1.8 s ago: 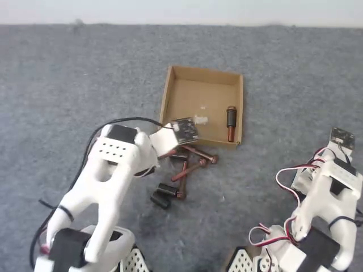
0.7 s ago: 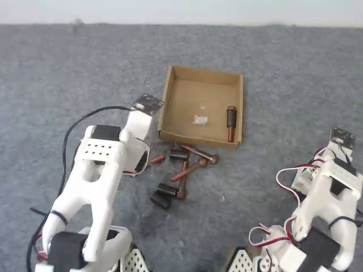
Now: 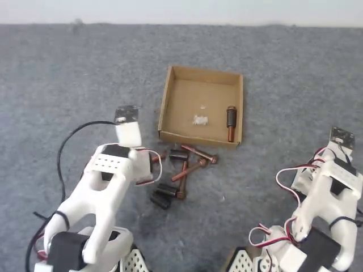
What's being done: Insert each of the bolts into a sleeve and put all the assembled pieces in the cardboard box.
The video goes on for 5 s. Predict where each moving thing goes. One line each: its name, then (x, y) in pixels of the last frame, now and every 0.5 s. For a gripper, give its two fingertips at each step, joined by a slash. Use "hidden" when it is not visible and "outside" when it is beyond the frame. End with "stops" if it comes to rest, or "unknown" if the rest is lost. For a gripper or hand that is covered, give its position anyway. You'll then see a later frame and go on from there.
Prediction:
copper bolt: (147, 162) (146, 157) (144, 152) (143, 147) (144, 144) (144, 143) (141, 146) (137, 147) (125, 146) (117, 145) (117, 145)
left gripper: (130, 165)/(140, 165) (129, 158)/(139, 157) (128, 151)/(137, 149) (128, 145)/(137, 142) (129, 141)/(138, 137) (130, 140)/(138, 135) (133, 137)/(140, 134) (130, 136)/(137, 134) (117, 136)/(125, 133) (110, 135)/(117, 132) (110, 135)/(117, 133)
right gripper: (306, 179)/(316, 183) (306, 179)/(315, 183) (305, 179)/(315, 183) (305, 179)/(314, 183) (304, 179)/(313, 183) (303, 178)/(313, 182) (303, 178)/(313, 182) (303, 178)/(313, 182) (296, 167)/(306, 170) (280, 129)/(291, 129) (256, 89)/(267, 88)

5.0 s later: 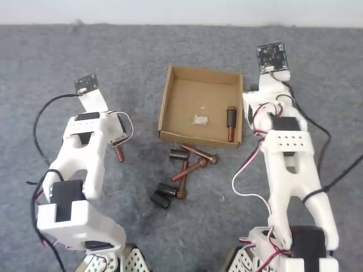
copper bolt: (117, 145) (117, 145) (117, 145) (116, 144) (116, 144) (116, 144) (116, 143) (115, 138) (113, 132) (117, 126) (137, 118)
black sleeve: hidden (226, 63) (210, 74) (190, 106) (183, 133) (180, 142) (179, 143) (175, 147) (171, 152) (168, 156) (167, 159)
left gripper: (110, 135)/(117, 133) (110, 135)/(117, 133) (110, 135)/(117, 133) (109, 134)/(117, 131) (109, 134)/(117, 131) (109, 134)/(117, 131) (109, 133)/(117, 130) (108, 128)/(115, 126) (106, 123)/(114, 121) (110, 117)/(118, 115) (132, 111)/(141, 109)
right gripper: (256, 89)/(267, 88) (221, 64)/(233, 61) (205, 76)/(217, 72) (184, 108)/(196, 104) (178, 136)/(190, 130) (174, 145)/(186, 139) (173, 146)/(185, 140) (170, 150)/(181, 144) (166, 155)/(177, 148) (163, 159)/(174, 151) (162, 162)/(173, 154)

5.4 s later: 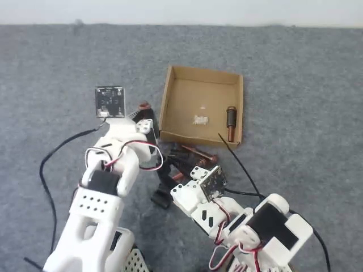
copper bolt: (145, 118) (154, 129) (156, 133) (152, 133) (151, 134) (152, 136) (156, 141) (159, 143) (163, 146) (168, 150) (176, 153)
black sleeve: (163, 163) (164, 163) (164, 163) (164, 163) (164, 163) (164, 163) (165, 162) (166, 161) (168, 156) (171, 154) (176, 152)
left gripper: (141, 110)/(149, 110) (150, 122)/(159, 122) (152, 126)/(161, 126) (147, 126)/(157, 126) (146, 127)/(155, 127) (147, 130)/(156, 130) (151, 135)/(160, 134) (153, 138)/(163, 138) (157, 140)/(167, 141) (162, 143)/(173, 145) (163, 141)/(181, 147)
right gripper: (159, 168)/(169, 159) (159, 168)/(169, 159) (159, 168)/(169, 159) (159, 168)/(169, 159) (159, 168)/(169, 159) (159, 168)/(169, 159) (160, 166)/(170, 158) (161, 165)/(171, 157) (163, 160)/(174, 152) (166, 157)/(177, 149) (171, 154)/(183, 147)

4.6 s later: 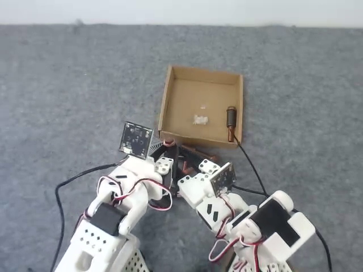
copper bolt: (170, 151) (176, 153) (176, 153) (179, 152) (182, 151) (191, 135) (195, 137) (203, 124) (210, 113) (211, 109) (214, 116)
black sleeve: (171, 154) (176, 152) (176, 152) (179, 151) (182, 150) (191, 134) (195, 135) (203, 122) (209, 109) (210, 104) (214, 111)
left gripper: (163, 143)/(174, 146) (158, 139)/(177, 144) (134, 134)/(156, 133) (115, 144)/(131, 142) (95, 153)/(107, 152) (100, 165)/(112, 163) stops
right gripper: (167, 157)/(178, 149) (171, 154)/(183, 147) (171, 153)/(183, 147) (174, 152)/(186, 146) (176, 151)/(189, 145) (185, 135)/(197, 130) (188, 137)/(201, 132) (197, 122)/(209, 119) (204, 109)/(216, 107) (204, 104)/(216, 102) (208, 111)/(220, 110)

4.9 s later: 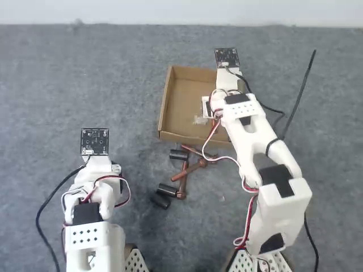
right gripper: (208, 111)/(219, 109) (209, 113)/(222, 111) (212, 114)/(227, 111) (210, 125)/(225, 121) (200, 156)/(214, 149) (194, 159)/(206, 149) (185, 161)/(194, 149) (177, 161)/(186, 147) (174, 156)/(183, 142) (175, 156)/(184, 143) (179, 155)/(188, 143)

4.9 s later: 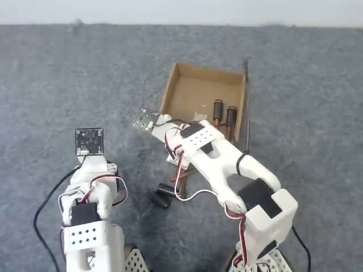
right gripper: (177, 155)/(185, 143) (186, 155)/(196, 143) (195, 154)/(206, 144) (201, 156)/(212, 146) (188, 161)/(199, 150) (180, 157)/(190, 145) (176, 162)/(185, 148) (175, 168)/(180, 152) (172, 165)/(174, 149) (170, 165)/(171, 149) (169, 164)/(169, 149)

